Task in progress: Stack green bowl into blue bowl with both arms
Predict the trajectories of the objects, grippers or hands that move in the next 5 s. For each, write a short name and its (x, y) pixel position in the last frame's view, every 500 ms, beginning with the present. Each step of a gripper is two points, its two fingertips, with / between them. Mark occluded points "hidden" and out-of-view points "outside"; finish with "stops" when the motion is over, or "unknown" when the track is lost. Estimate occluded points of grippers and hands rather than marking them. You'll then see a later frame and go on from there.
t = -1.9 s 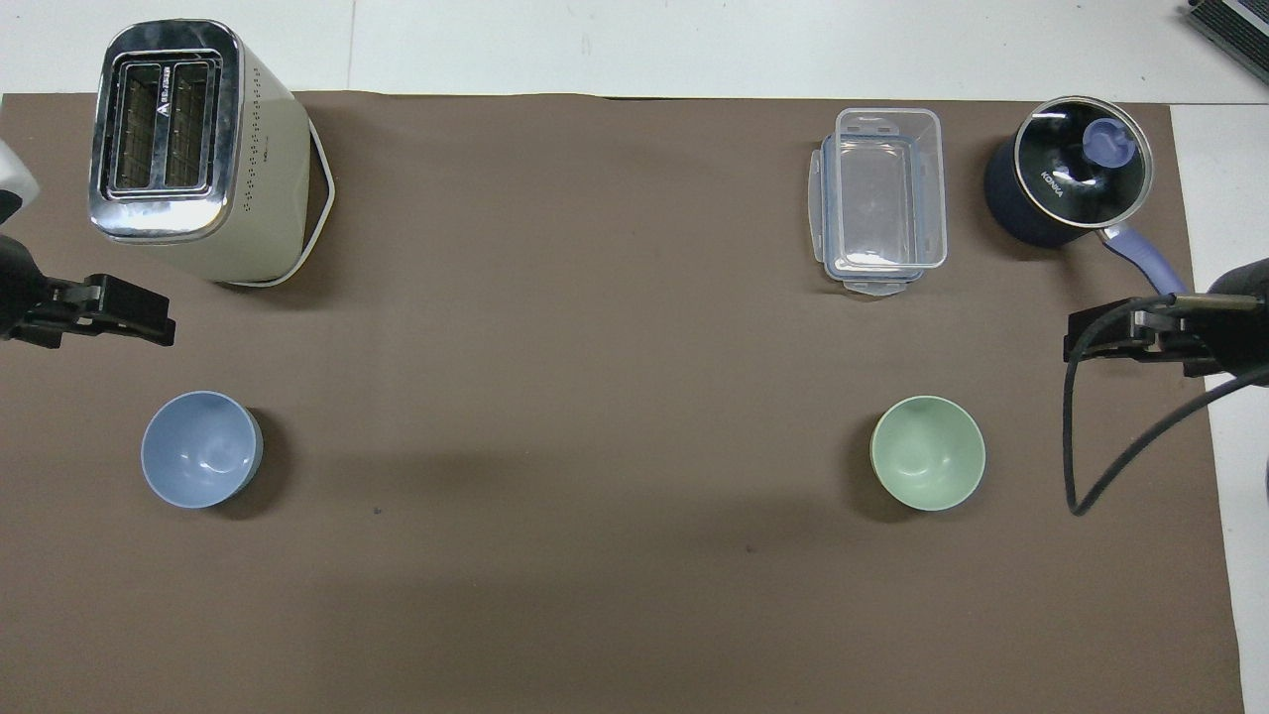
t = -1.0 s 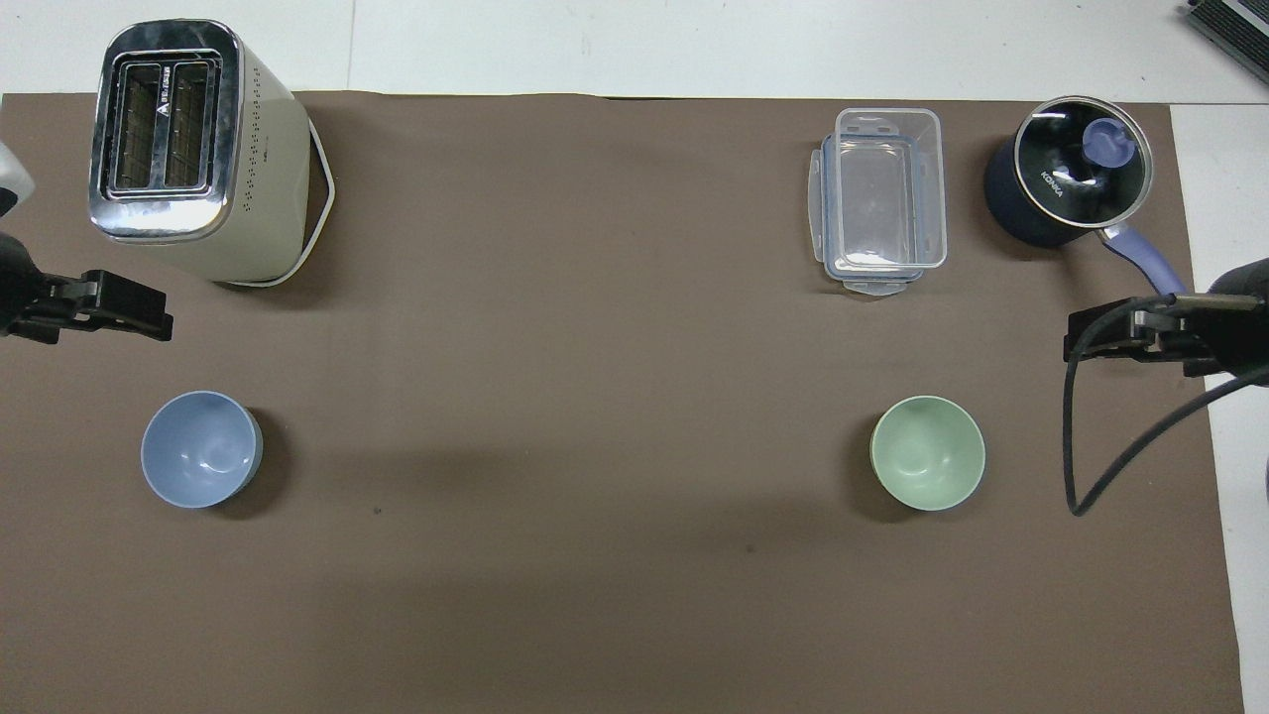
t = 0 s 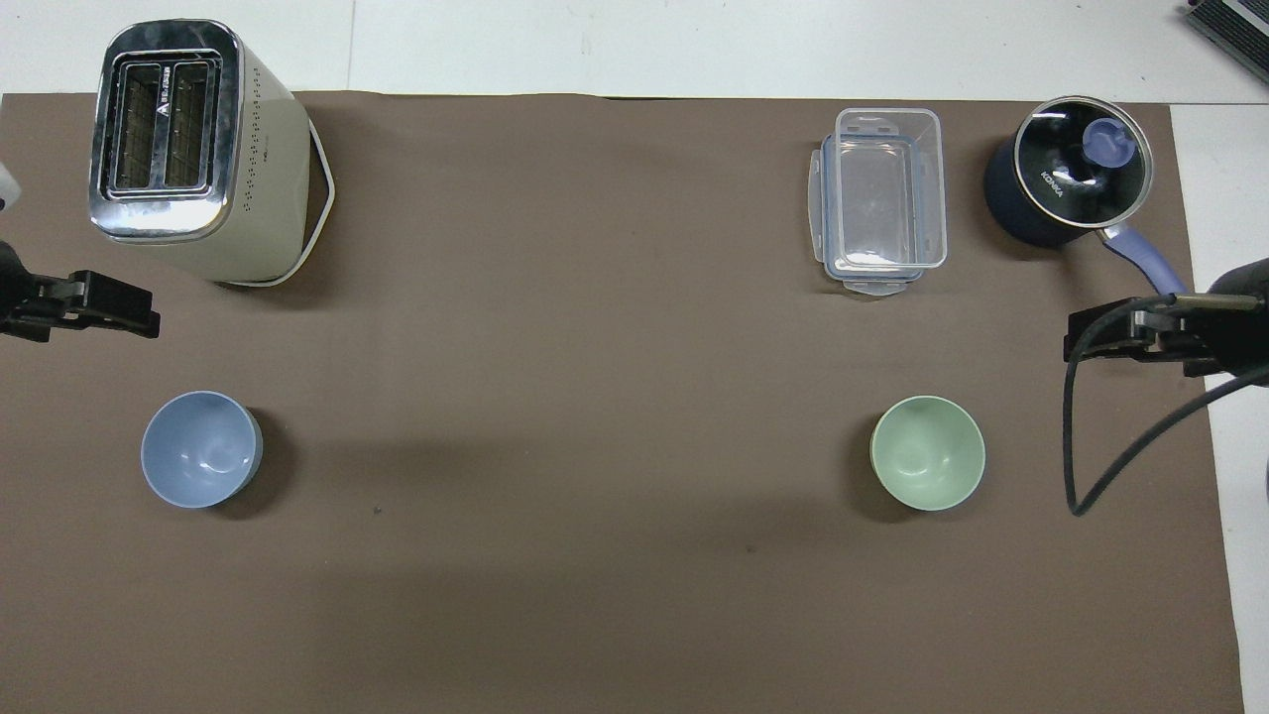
blue bowl: (202, 450) (202, 450) (202, 450) (202, 450) (202, 450) (204, 450) (212, 449) (202, 441) (177, 426) (229, 420) (329, 430)
robot's left gripper: (148, 329)/(45, 334) (139, 347)/(44, 349) (143, 375)/(54, 377) (157, 405)/(74, 406) (175, 436)/(100, 437) (205, 460)/(138, 462) (190, 465)/(177, 465) (165, 449)/(161, 449) (123, 426)/(118, 426) (166, 419)/(161, 419) (292, 428)/(287, 428)

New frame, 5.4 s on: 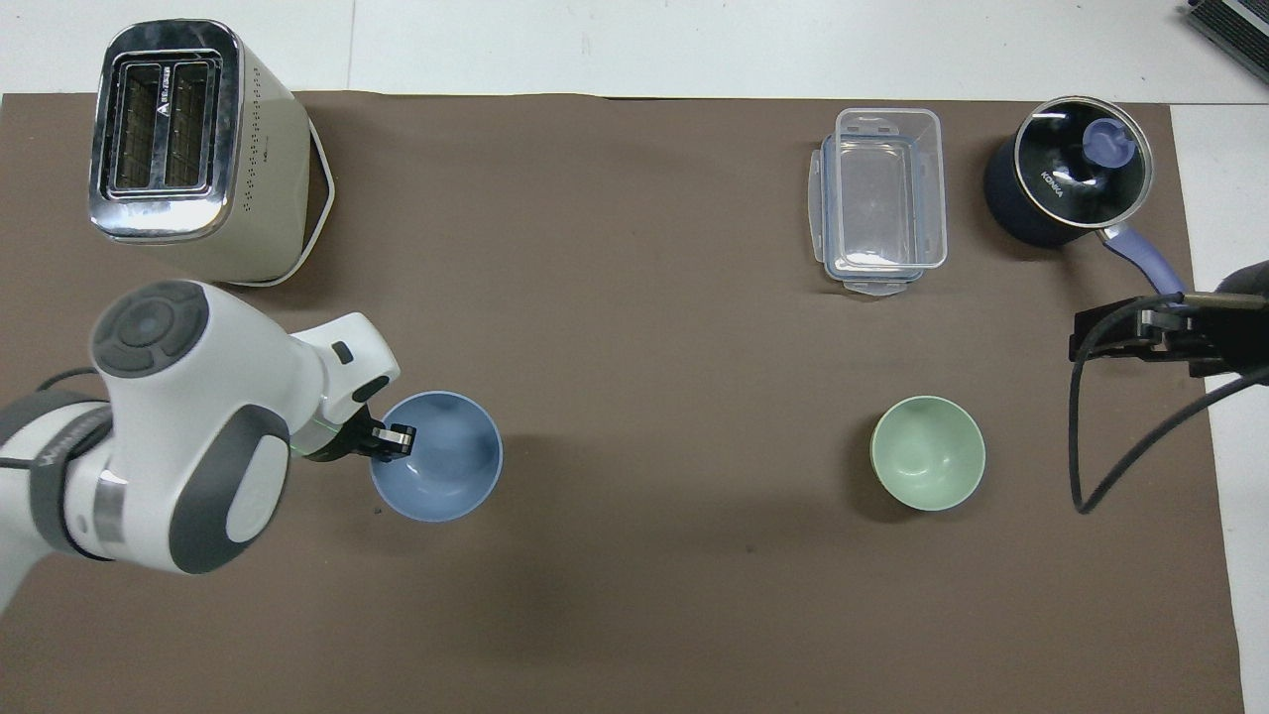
blue bowl: (436, 456) (530, 484) (560, 490) stops
robot's left gripper: (386, 449)/(381, 448) (479, 477)/(474, 477) (520, 487)/(508, 486) (508, 429)/(440, 435) (358, 335)/(277, 352) (216, 322)/(122, 331) (148, 346)/(38, 353) stops
robot's right gripper: (1193, 360)/(1079, 347) (1193, 360)/(1079, 347) (1193, 360)/(1079, 347) (1193, 360)/(1079, 347) (1193, 360)/(1079, 347) (1187, 362)/(1076, 352) (1125, 369)/(1033, 365) (1040, 398)/(964, 399) (1016, 424)/(948, 425) (1001, 433)/(936, 433) (988, 432)/(944, 433)

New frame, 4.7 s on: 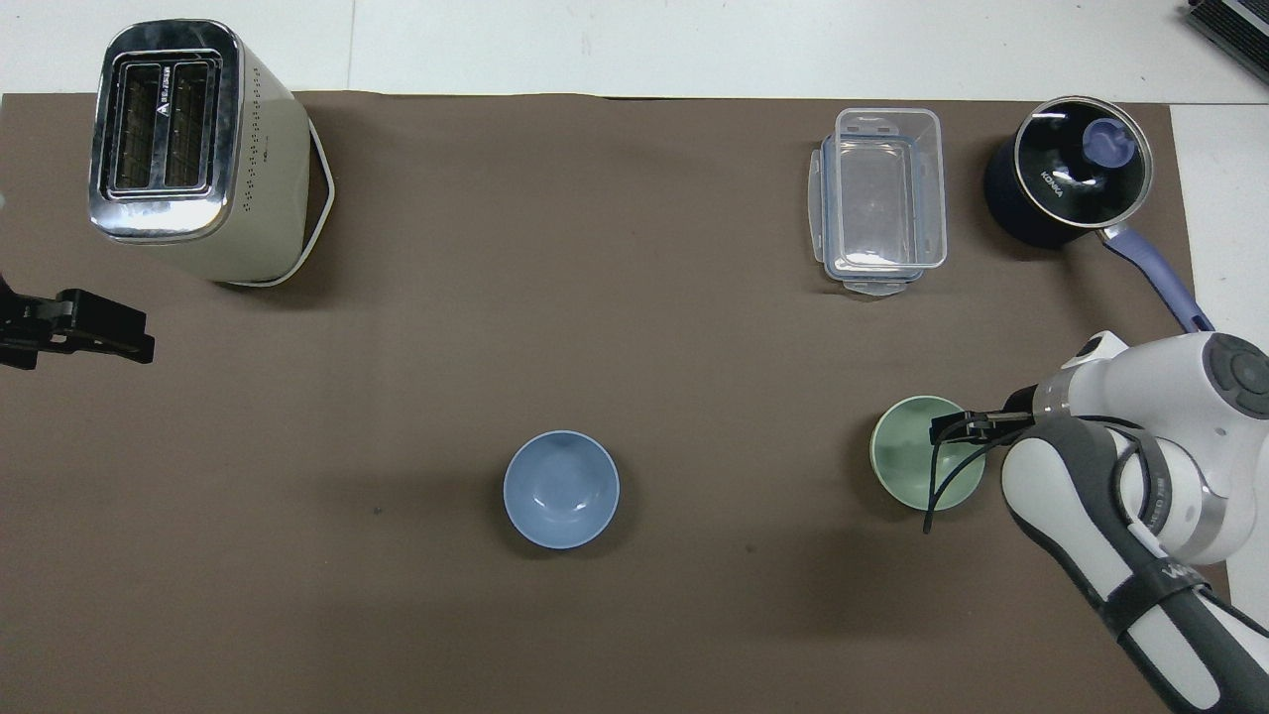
green bowl: (928, 452) (928, 452) (920, 435) (879, 443) (769, 471) (646, 512) (592, 519) (576, 517) (559, 500) stops
robot's right gripper: (1002, 433)/(939, 434) (975, 433)/(952, 433) (971, 426)/(968, 426) (886, 437)/(883, 438) (770, 473)/(767, 474) (673, 507)/(670, 507) (636, 494)/(633, 494) (627, 490)/(624, 491) (620, 482)/(617, 482) stops

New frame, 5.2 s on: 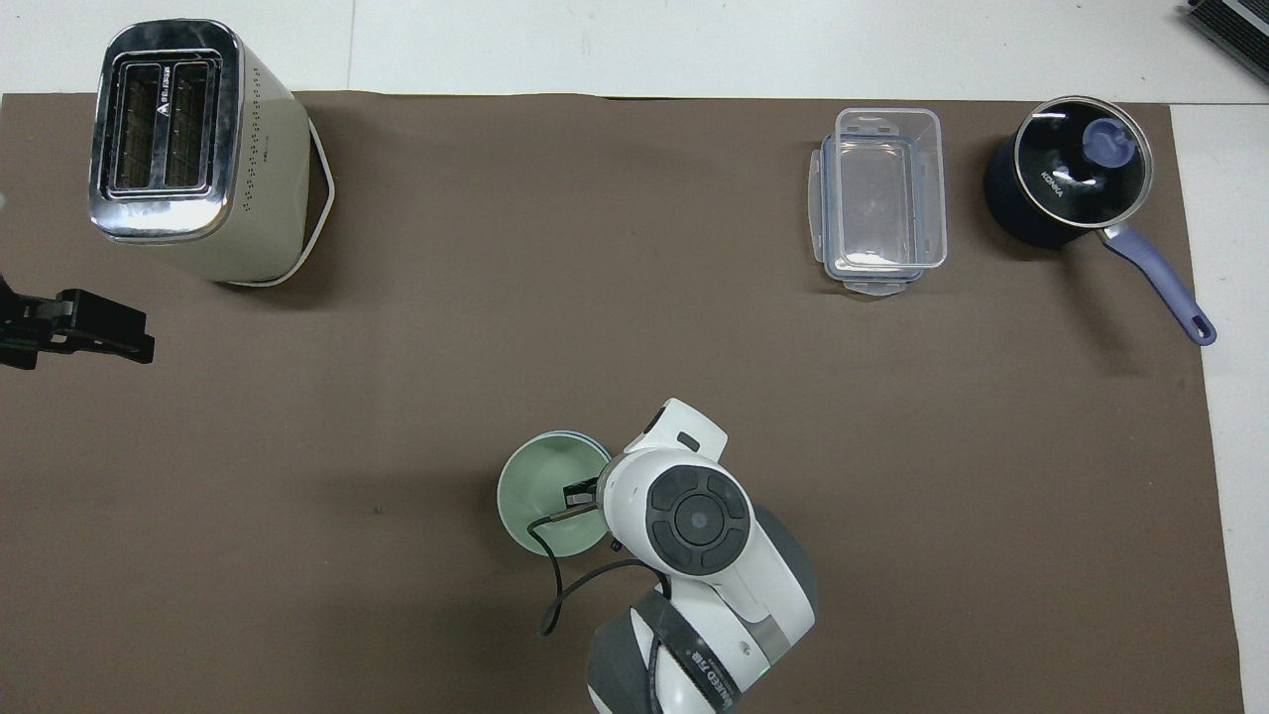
robot's right gripper: (617, 476)/(614, 476) (618, 475)/(615, 476) (622, 473)/(610, 476) (636, 461)/(595, 470) (772, 410)/(692, 411) (952, 359)/(869, 349) (1135, 340)/(1029, 321) (1207, 328)/(1086, 308) (1191, 334)/(1072, 315) (1189, 346)/(1073, 327) (1188, 347)/(1072, 328)

